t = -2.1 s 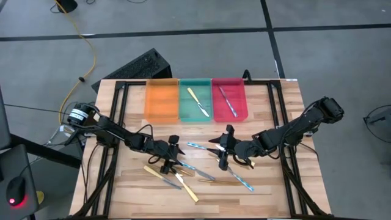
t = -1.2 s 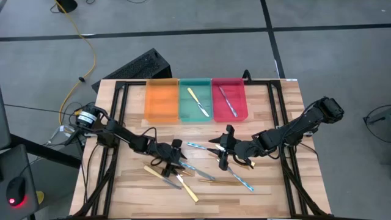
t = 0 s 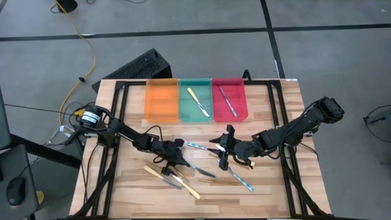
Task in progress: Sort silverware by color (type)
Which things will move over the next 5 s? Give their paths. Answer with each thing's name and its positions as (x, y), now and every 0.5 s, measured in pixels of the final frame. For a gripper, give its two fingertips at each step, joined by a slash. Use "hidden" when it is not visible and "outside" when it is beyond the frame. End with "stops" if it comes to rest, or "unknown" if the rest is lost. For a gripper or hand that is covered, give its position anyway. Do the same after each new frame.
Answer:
knife with blue patterned handle: (196, 168) (195, 165) (191, 144) (181, 112) (163, 91) (162, 96) (163, 100) (163, 102) stops
robot's left gripper: (184, 164)/(184, 165) (184, 162)/(183, 163) (182, 143)/(182, 144) (171, 117)/(172, 117) (158, 102)/(159, 102) (157, 105)/(158, 105) (158, 107)/(159, 107) (157, 106)/(161, 108) (166, 101)/(171, 104) (178, 104)/(181, 110) (154, 111)/(154, 119)
robot's right gripper: (207, 149)/(209, 141) (207, 149)/(209, 141) (207, 148)/(209, 141) (207, 148)/(209, 141) (207, 148)/(209, 140) (207, 148)/(209, 140) (207, 148)/(209, 140) (207, 148)/(209, 140) (207, 148)/(210, 141) (210, 148)/(213, 141) (215, 147)/(218, 140)

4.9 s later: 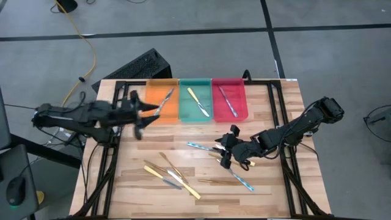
robot's left gripper: (159, 107)/(160, 115) (158, 134)/(157, 141) (166, 144)/(165, 152) (166, 144)/(165, 151) (165, 139)/(164, 147) (163, 114)/(166, 119) (164, 107)/(167, 112) (165, 109)/(168, 114) (160, 94)/(165, 98) (163, 101)/(167, 105) (163, 103)/(166, 106)
robot's right gripper: (213, 148)/(215, 140) (222, 153)/(225, 146) (227, 161)/(231, 155) (226, 165)/(230, 159) (228, 170)/(232, 165) (227, 167)/(231, 161) (221, 168)/(225, 163) (220, 170)/(224, 164) (218, 163)/(222, 158) stops

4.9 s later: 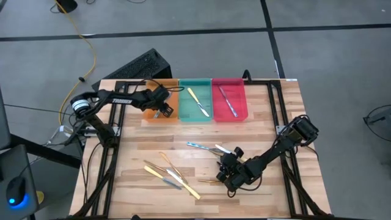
robot's left gripper: (162, 103)/(166, 106) (164, 103)/(166, 104) (165, 104)/(166, 105) (166, 104)/(166, 104) (166, 103)/(167, 104) (166, 100)/(170, 104) (167, 103)/(170, 106) (169, 105)/(170, 106) (171, 102)/(171, 102) (170, 101)/(170, 101) (169, 95)/(169, 95)

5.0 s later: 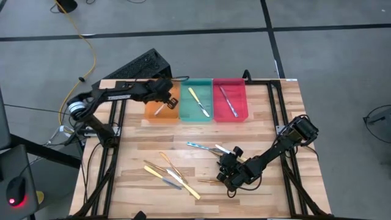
knife with blue patterned handle: (166, 101) (167, 103) (166, 103) (166, 103) (167, 104) (166, 104) (165, 97) (172, 84) (178, 85) (183, 93) (188, 102)
robot's left gripper: (169, 95)/(169, 95) (170, 91)/(170, 92) (165, 99)/(169, 104) (164, 101)/(169, 105) (165, 106)/(167, 107) (166, 104)/(166, 104) (166, 96)/(166, 96) (172, 85)/(172, 85) (180, 90)/(180, 90) (183, 99)/(183, 99) (190, 107)/(190, 107)
robot's right gripper: (218, 162)/(221, 157) (217, 162)/(221, 156) (217, 162)/(221, 156) (217, 162)/(221, 156) (217, 162)/(221, 156) (217, 162)/(221, 156) (217, 162)/(221, 156) (212, 159)/(216, 153) (209, 116)/(214, 109) (196, 115)/(199, 106) (186, 118)/(189, 105)

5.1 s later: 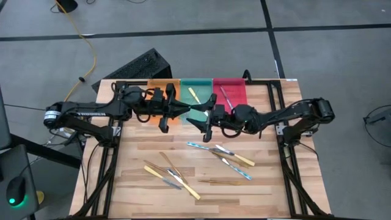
knife with blue patterned handle: (189, 104) (192, 104) (195, 103) (204, 93) (223, 85) (225, 92) (225, 97) (225, 100) stops
robot's left gripper: (191, 107)/(191, 107) (195, 109)/(195, 109) (195, 106)/(195, 106) (187, 96)/(190, 104) (173, 94)/(177, 102) (173, 95)/(177, 103) (172, 96)/(176, 104) (172, 97)/(176, 104) (162, 91)/(166, 99) (141, 91)/(145, 99) (148, 100)/(150, 107)
robot's right gripper: (186, 118)/(189, 105) (186, 115)/(189, 105) (188, 109)/(189, 107) (197, 98)/(198, 97) (222, 95)/(223, 95) (228, 105)/(229, 104) (230, 106)/(231, 105) (228, 107)/(232, 104) (222, 94)/(228, 91) (232, 115)/(236, 110) (233, 150)/(236, 143)

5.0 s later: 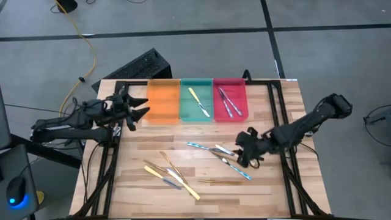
knife with cream handle: (235, 155) (235, 155) (235, 155) (235, 155) (235, 155) (235, 155) (236, 154) (234, 151) (225, 135) (213, 114) (203, 98)
robot's right gripper: (233, 150)/(236, 143) (233, 152)/(236, 146) (232, 157)/(236, 150) (235, 157)/(238, 151) (235, 156)/(239, 151) (236, 154)/(238, 149) (237, 152)/(238, 151) (234, 152)/(234, 151) (227, 141)/(228, 140) (214, 112)/(215, 111) (201, 98)/(202, 97)

